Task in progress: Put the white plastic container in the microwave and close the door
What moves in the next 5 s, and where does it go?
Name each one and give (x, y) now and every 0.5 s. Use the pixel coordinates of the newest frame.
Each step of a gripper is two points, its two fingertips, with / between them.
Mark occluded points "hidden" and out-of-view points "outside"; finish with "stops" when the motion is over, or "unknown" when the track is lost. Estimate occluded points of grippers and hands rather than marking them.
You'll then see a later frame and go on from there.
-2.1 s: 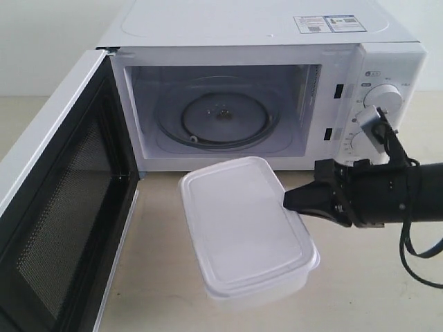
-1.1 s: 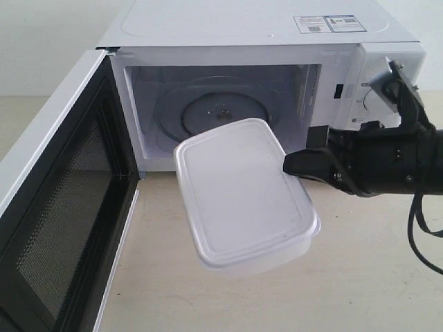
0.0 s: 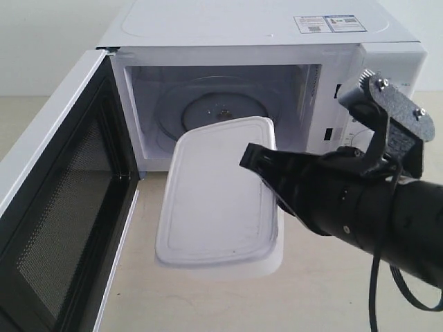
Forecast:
white plastic container: (221, 198) (217, 168) (213, 139) (220, 120) (222, 115) (232, 111) (224, 113) (223, 118) stops
robot's right gripper: (273, 172)/(275, 173) (279, 167)/(281, 169) (246, 138)/(247, 140) (259, 121)/(260, 123) (253, 123)/(253, 125) (270, 113)/(270, 115) (257, 115)/(257, 117) (253, 103)/(262, 127) (259, 109)/(270, 132) (290, 134)/(308, 156) (273, 188)/(273, 188)

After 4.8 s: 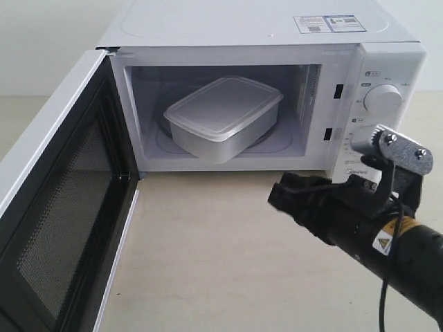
white plastic container: (223, 118) (223, 118) (223, 118) (230, 105) stops
robot's right gripper: (281, 178)/(296, 182) (246, 168)/(246, 168) (209, 162)/(209, 162) (214, 125)/(214, 125) (227, 145)/(227, 145) (280, 201)/(280, 201) (327, 207)/(327, 207) (328, 231)/(328, 231) stops

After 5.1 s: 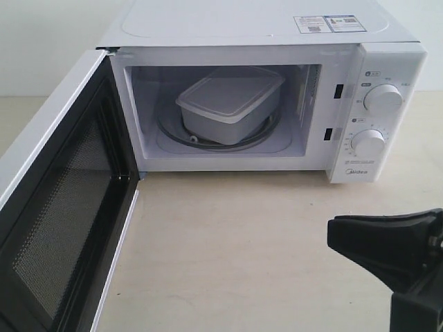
microwave door: (63, 208) (94, 206) (161, 197) (219, 173) (228, 155) (229, 153) (229, 153) (229, 154) (229, 151) (230, 147) (230, 143)
robot's left gripper: outside (25, 229)/(27, 229) (146, 236)/(148, 237) (166, 167)/(168, 168) (158, 174)/(159, 176) (114, 141)/(116, 142) (55, 97)/(57, 99) (55, 104)/(57, 105) stops
robot's right gripper: (329, 229)/(329, 229) (373, 131)/(373, 131) outside outside (330, 158)/(331, 158) (266, 163)/(266, 163) (394, 58)/(394, 58) outside (356, 117)/(356, 117) (355, 77)/(355, 77) (293, 62)/(293, 62)

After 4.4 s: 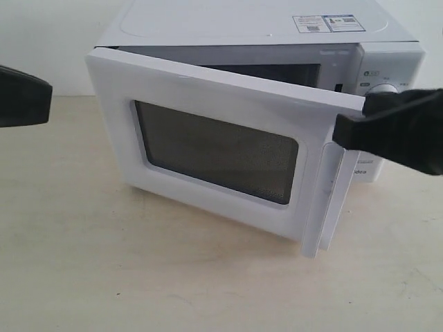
microwave door: (230, 148) (230, 144) (230, 139) (230, 134) (230, 126) (229, 125) (228, 121) stops
robot's right gripper: (360, 99)/(360, 99) (320, 46)/(320, 46) (284, 122)/(284, 122) (325, 108)/(325, 108) (332, 86)/(332, 86) (322, 96)/(322, 96) (320, 88)/(320, 88) (314, 97)/(314, 97) (316, 94)/(316, 94) (317, 73)/(317, 73) (319, 70)/(319, 70)

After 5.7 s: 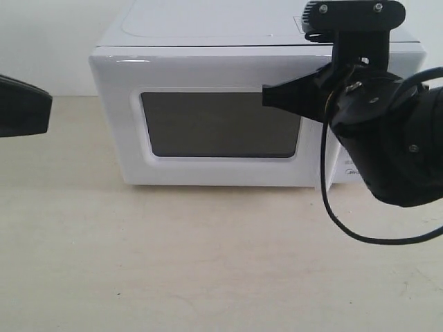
robot's left gripper: (55, 113)/(56, 115) (55, 111)/(56, 113) (55, 106)/(56, 108) (55, 116)/(56, 118) (55, 116)/(56, 118) outside outside outside outside outside outside
robot's right gripper: (323, 82)/(323, 82) (324, 71)/(324, 71) (338, 55)/(338, 55) outside outside stops

